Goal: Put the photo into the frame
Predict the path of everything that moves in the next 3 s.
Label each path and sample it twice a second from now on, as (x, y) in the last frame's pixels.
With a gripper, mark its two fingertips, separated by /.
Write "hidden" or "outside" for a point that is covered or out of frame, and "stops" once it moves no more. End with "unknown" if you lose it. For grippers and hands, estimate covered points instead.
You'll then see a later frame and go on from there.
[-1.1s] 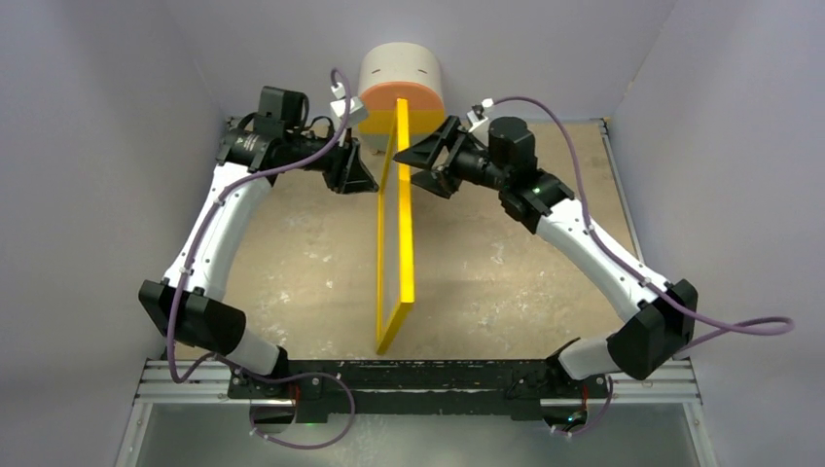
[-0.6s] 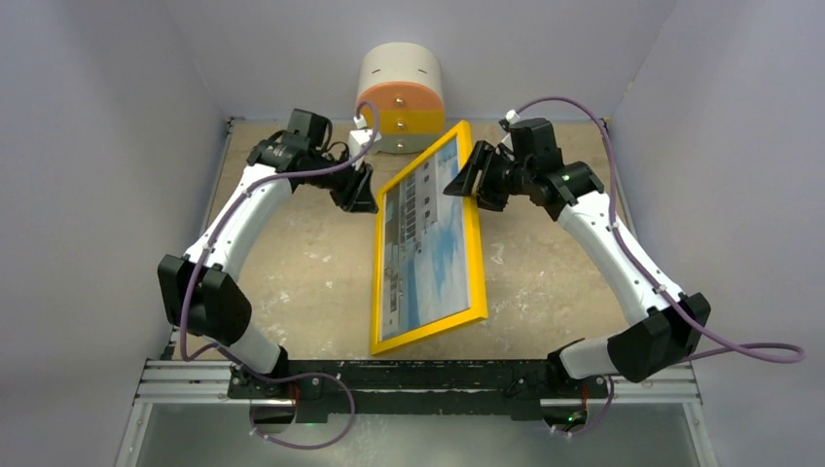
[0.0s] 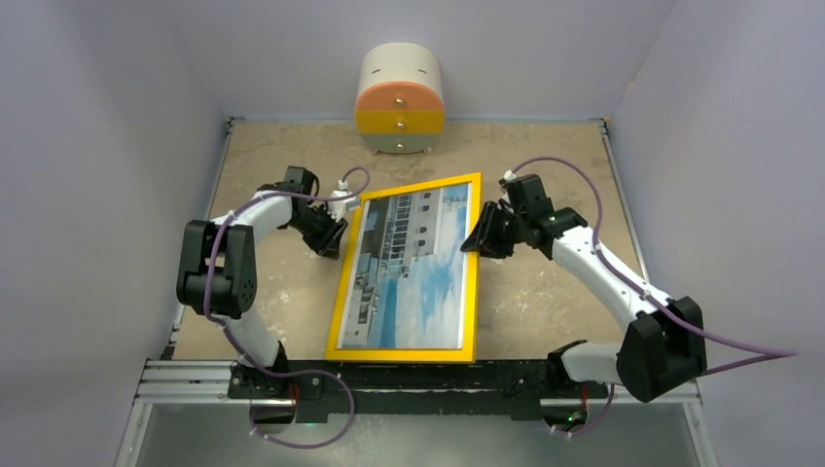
robot's left gripper: (333, 250)/(338, 256) (328, 244)/(334, 251) (329, 244)/(335, 251) (335, 239)/(342, 248) (299, 204)/(323, 219) (292, 218)/(321, 228) (296, 218)/(328, 230)
robot's right gripper: (462, 247)/(471, 251) (454, 251)/(463, 257) (455, 240)/(467, 248) (454, 227)/(481, 243) (497, 222)/(531, 234) (535, 219)/(569, 233) (536, 216)/(570, 227)

